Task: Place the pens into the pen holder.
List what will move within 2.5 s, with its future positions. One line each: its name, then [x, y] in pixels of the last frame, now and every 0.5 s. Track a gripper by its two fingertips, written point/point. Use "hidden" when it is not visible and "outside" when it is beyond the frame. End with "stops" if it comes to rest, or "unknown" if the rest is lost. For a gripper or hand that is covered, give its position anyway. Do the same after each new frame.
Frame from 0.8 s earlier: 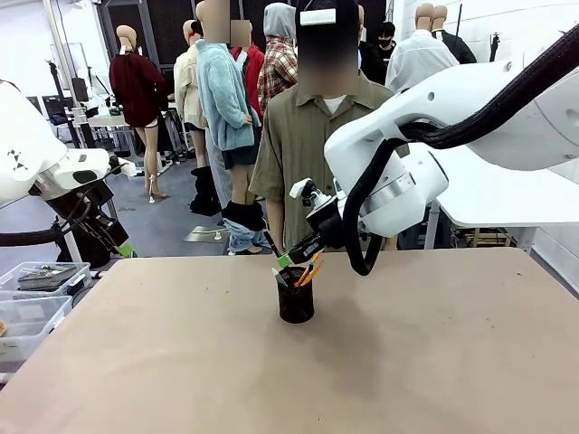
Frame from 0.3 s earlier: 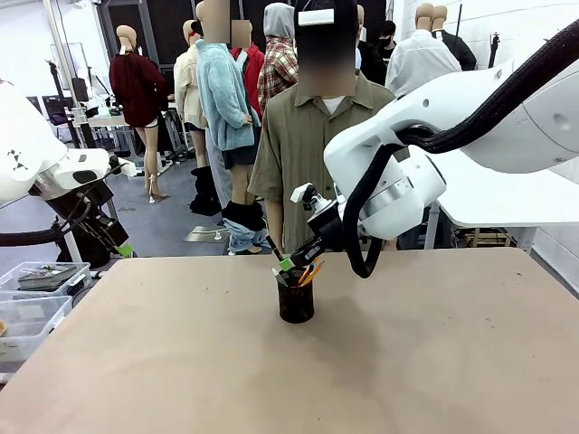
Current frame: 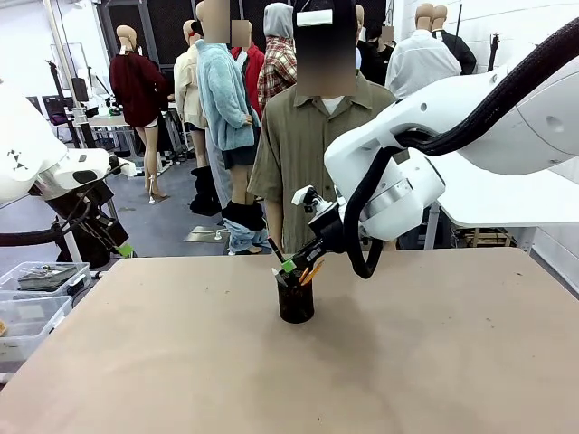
black pen: [283, 264] [284, 266] [291, 294] stops
robot's right gripper: [287, 267]/[285, 269] [287, 268]/[285, 270] [291, 268]/[284, 276] [300, 240]/[288, 256] [344, 203]/[330, 222] [419, 216]/[403, 234]

